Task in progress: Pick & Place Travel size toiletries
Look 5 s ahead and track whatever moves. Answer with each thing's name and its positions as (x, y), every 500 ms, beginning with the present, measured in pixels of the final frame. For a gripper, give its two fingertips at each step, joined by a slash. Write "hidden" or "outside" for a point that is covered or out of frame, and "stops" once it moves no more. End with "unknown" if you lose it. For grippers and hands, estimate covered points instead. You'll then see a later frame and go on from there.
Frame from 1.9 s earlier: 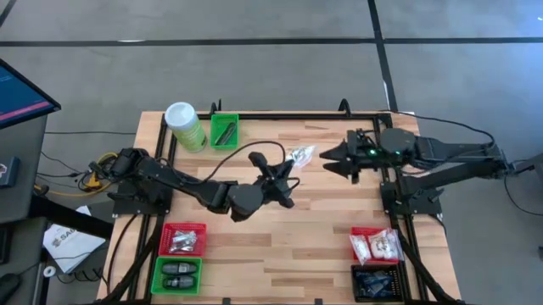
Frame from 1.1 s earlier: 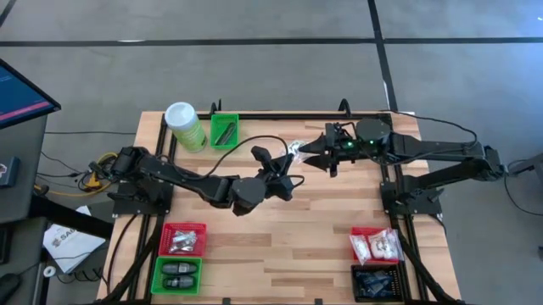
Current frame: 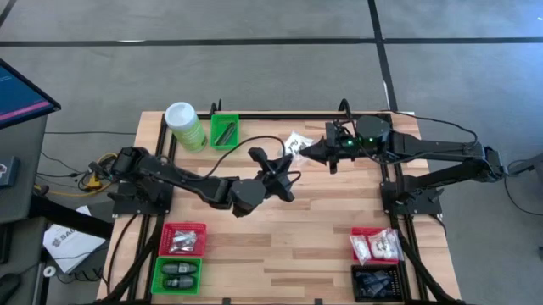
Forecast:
clear bag with white toiletry packet: (299, 148) (300, 150) (330, 187) (355, 214) (369, 230) (376, 239) (378, 244) (375, 244) (372, 245) stops
robot's left gripper: (292, 154)/(292, 155) (293, 173)/(298, 182) (295, 189)/(300, 199) (305, 216)/(305, 224) (306, 213)/(306, 221) (301, 205)/(301, 212) (299, 198)/(299, 204) (298, 202)/(298, 208) (296, 205)/(297, 211) (279, 191)/(278, 196) (272, 166)/(270, 168)
robot's right gripper: (300, 153)/(300, 153) (303, 156)/(303, 156) (333, 195)/(333, 195) (363, 217)/(363, 217) (385, 236)/(385, 236) (391, 244)/(391, 244) (389, 252)/(389, 252) (382, 255)/(382, 255) (375, 251)/(376, 251) (374, 249)/(377, 247) (374, 247)/(376, 244)

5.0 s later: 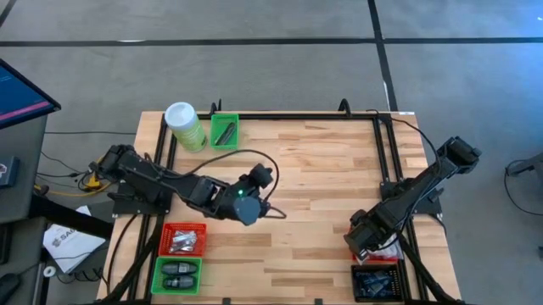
robot's left gripper: (272, 166)/(270, 168) (273, 167)/(273, 167) (274, 169)/(274, 171) (275, 171)/(275, 174) (281, 188)/(282, 189) (293, 214)/(293, 214) (294, 224)/(294, 224) (297, 203)/(297, 203) (269, 169)/(269, 169) (246, 166)/(246, 166) (230, 165)/(230, 165)
robot's right gripper: (374, 247)/(376, 244) (373, 246)/(376, 243) (371, 249)/(378, 243) (371, 248)/(382, 238) (358, 227)/(369, 216) (338, 213)/(345, 200) (317, 190)/(322, 176) (318, 168)/(323, 153) (316, 161)/(317, 158) (301, 162)/(301, 162) (298, 158)/(298, 158)

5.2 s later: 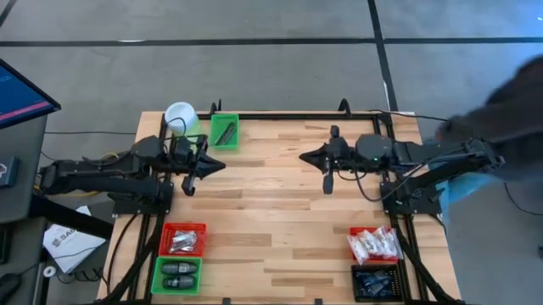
robot's left gripper: (226, 165)/(226, 166) (227, 159)/(227, 159) (231, 158)/(231, 158) (239, 167)/(239, 167) (238, 164)/(238, 164) (238, 163)/(238, 163) (238, 164)/(238, 164) (238, 164)/(238, 164) (238, 166)/(238, 166) (231, 166)/(231, 167) (218, 167)/(218, 167)
robot's right gripper: (299, 156)/(299, 156) (311, 146)/(311, 146) (331, 153)/(331, 153) (350, 152)/(350, 152) (352, 160)/(352, 160) (345, 174)/(345, 174) (345, 172)/(345, 172) (341, 179)/(341, 179) stops

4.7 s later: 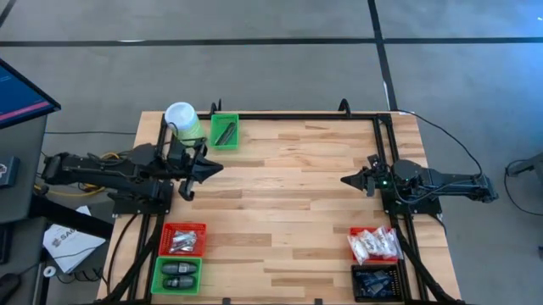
robot's left gripper: (225, 167)/(225, 167) (214, 171)/(214, 171) (198, 171)/(198, 172) (193, 174)/(193, 174) (200, 177)/(200, 177) (210, 183)/(210, 183) (214, 186)/(214, 186) (218, 188)/(218, 188) stops

